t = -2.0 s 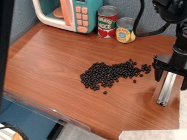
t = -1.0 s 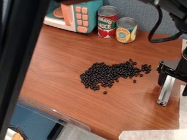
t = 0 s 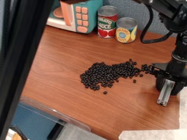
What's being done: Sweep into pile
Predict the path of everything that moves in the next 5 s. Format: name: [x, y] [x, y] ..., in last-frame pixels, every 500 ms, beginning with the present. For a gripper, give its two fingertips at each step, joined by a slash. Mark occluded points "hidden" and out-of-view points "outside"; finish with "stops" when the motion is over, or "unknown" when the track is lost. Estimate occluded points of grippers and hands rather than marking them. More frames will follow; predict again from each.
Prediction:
silver metal bar: [169, 85] [168, 85] [166, 84] [166, 84] [166, 84] [164, 81] [156, 72] [151, 70] [137, 69] [123, 67] [110, 65]
pile of black beans: [110, 74] [110, 74] [110, 74] [110, 74] [110, 74] [110, 74] [110, 74] [110, 74] [106, 74] [101, 74] [94, 74]
black robot gripper: [160, 90]/[174, 95] [159, 90]/[172, 94] [154, 88]/[172, 94] [153, 85]/[175, 92] [157, 85]/[173, 90] [158, 84]/[169, 87] [150, 73]/[162, 75] [145, 73]/[157, 73] [131, 71]/[143, 71] [117, 69]/[128, 69] [104, 68]/[115, 68]

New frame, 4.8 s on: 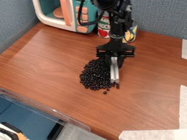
silver metal bar: [114, 65] [103, 64] [92, 63] [87, 59] [108, 61] [136, 68] [144, 87] [137, 92] [114, 87] [97, 81] [89, 75]
pile of black beans: [97, 74] [90, 74] [83, 74] [79, 73] [79, 73] [79, 72] [79, 72] [79, 72] [78, 72] [76, 70] [73, 69]
black robot gripper: [108, 68]/[120, 68] [97, 67]/[109, 67] [86, 66]/[98, 66] [81, 62]/[92, 62] [102, 63]/[113, 64] [130, 70]/[142, 72] [138, 87]/[150, 92] [132, 91]/[141, 97] [108, 86]/[117, 92] [91, 80]/[98, 86] [84, 75]/[91, 80]

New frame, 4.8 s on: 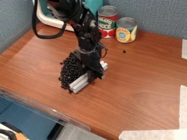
silver metal bar: [89, 77] [89, 72] [88, 68] [87, 64] [113, 61] [124, 60] [118, 58] [106, 58] [91, 60] [91, 55] [99, 68]
pile of black beans: [75, 70] [72, 68] [69, 67] [67, 66] stops
black robot gripper: [84, 77]/[91, 82] [83, 72]/[91, 78] [82, 68]/[91, 73] [82, 64]/[91, 69] [108, 63]/[117, 66] [119, 61]/[129, 63] [113, 60]/[124, 61] [101, 60]/[112, 60] [86, 63]/[96, 62] [86, 57]/[97, 57] [94, 69]/[105, 72]

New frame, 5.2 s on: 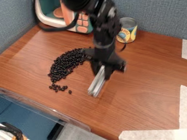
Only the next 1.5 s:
silver metal bar: [102, 75] [93, 86] [86, 87] [64, 83]
black robot gripper: [96, 76]/[107, 79] [87, 85]/[94, 92] [82, 85]/[86, 92] [61, 82]/[65, 88]

